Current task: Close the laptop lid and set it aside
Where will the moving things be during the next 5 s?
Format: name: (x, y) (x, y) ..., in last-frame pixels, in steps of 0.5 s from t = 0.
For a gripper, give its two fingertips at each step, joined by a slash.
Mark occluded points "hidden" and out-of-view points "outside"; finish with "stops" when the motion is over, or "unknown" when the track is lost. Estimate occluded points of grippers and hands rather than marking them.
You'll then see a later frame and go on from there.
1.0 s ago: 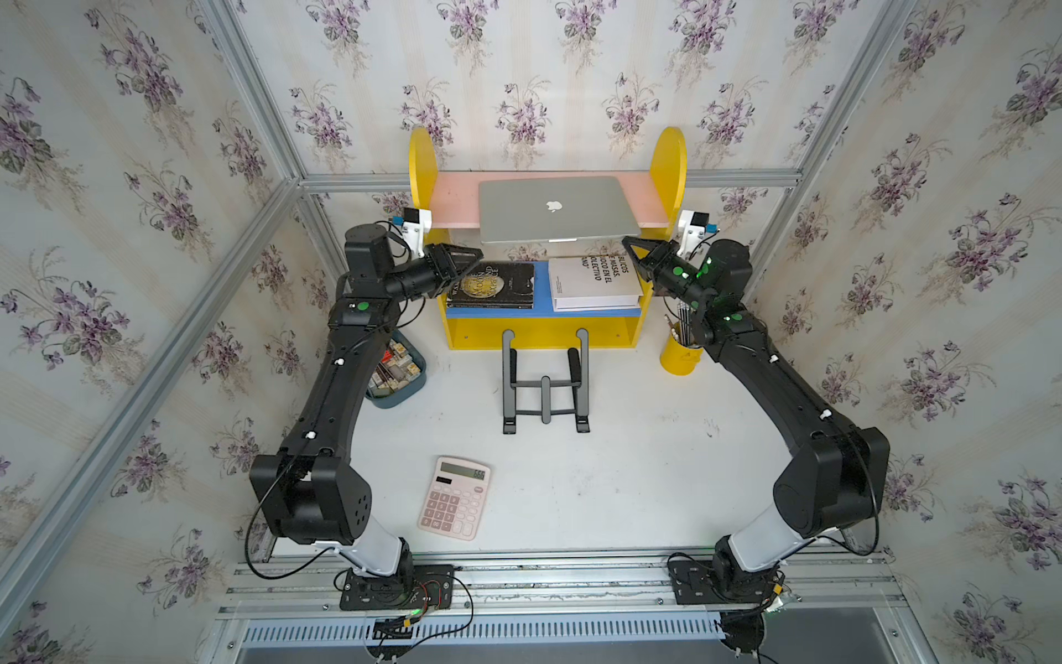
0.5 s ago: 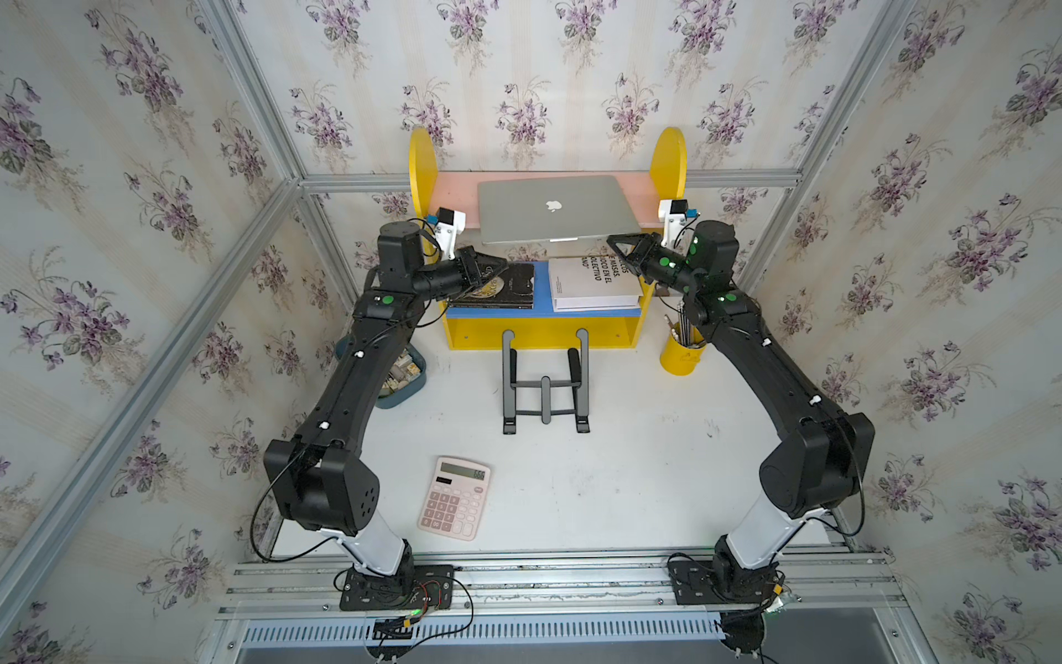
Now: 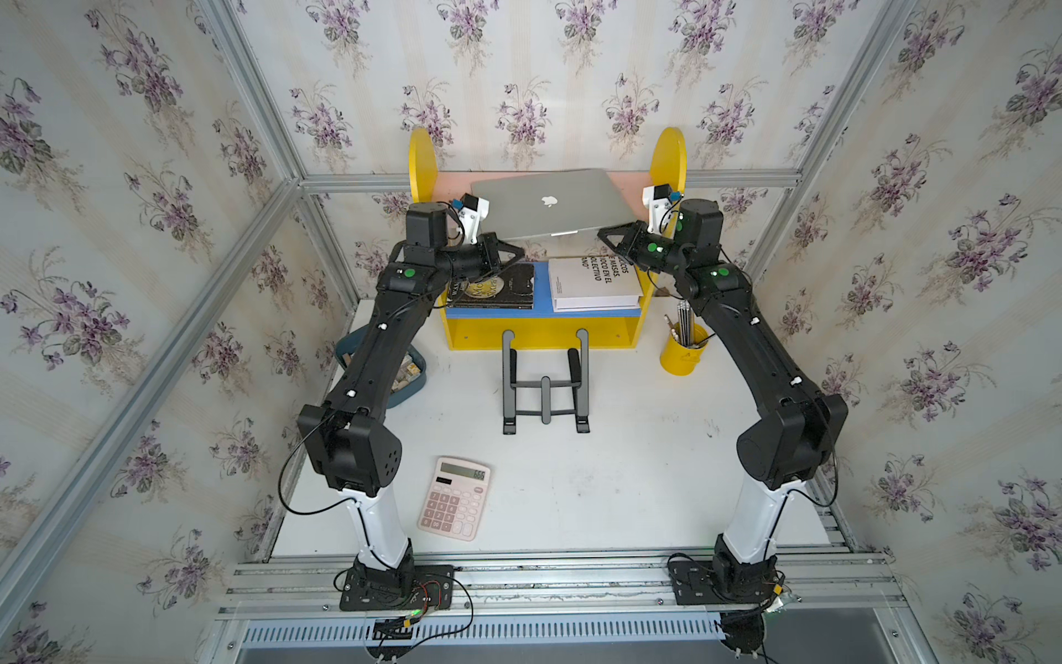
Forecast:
robot's left gripper: (521, 251)/(521, 250) (515, 237)/(516, 237) (508, 231)/(509, 230) (505, 229)/(505, 229) (504, 229)/(504, 228) (501, 229)/(502, 229) (494, 241)/(499, 236) (468, 281)/(484, 272) (431, 333)/(461, 328) (386, 379)/(427, 368) (378, 406)/(420, 395)
robot's right gripper: (599, 232)/(600, 233) (592, 229)/(593, 230) (588, 225)/(588, 226) (585, 223)/(586, 223) (584, 223)/(585, 224) (590, 222)/(591, 223) (599, 236)/(606, 241) (634, 275)/(646, 281) (649, 323)/(676, 325) (688, 374)/(724, 383) (700, 389)/(742, 403)

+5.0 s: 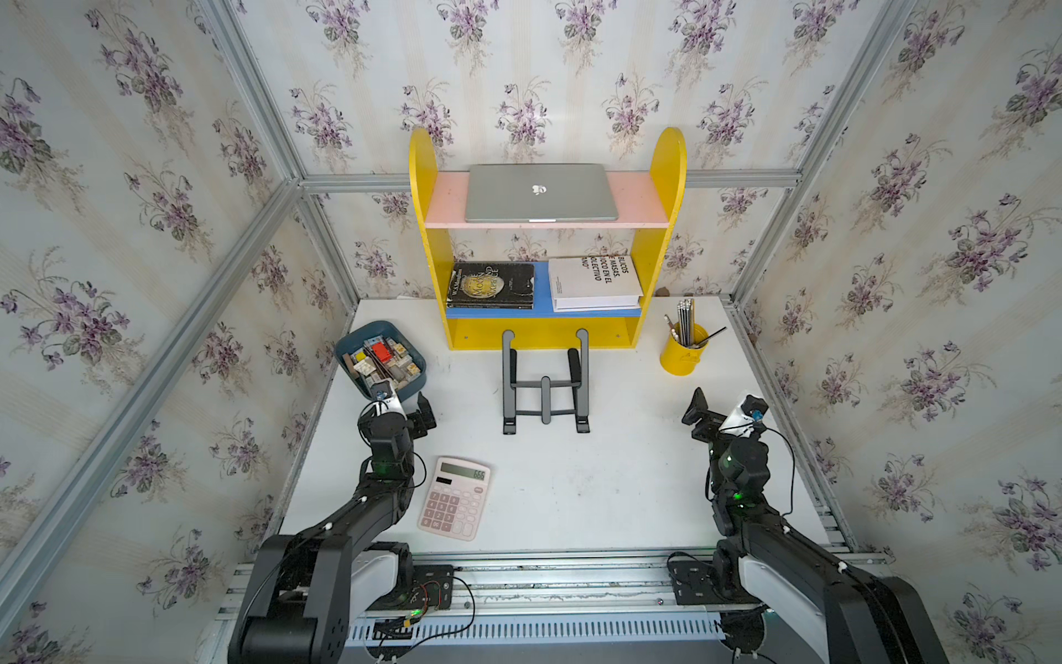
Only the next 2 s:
robot's left gripper: (378, 407)/(420, 395) (387, 402)/(429, 396) (389, 383)/(430, 378) stops
robot's right gripper: (699, 389)/(742, 403) (695, 389)/(738, 403) (685, 388)/(728, 397) (684, 375)/(727, 384) (682, 375)/(724, 383)

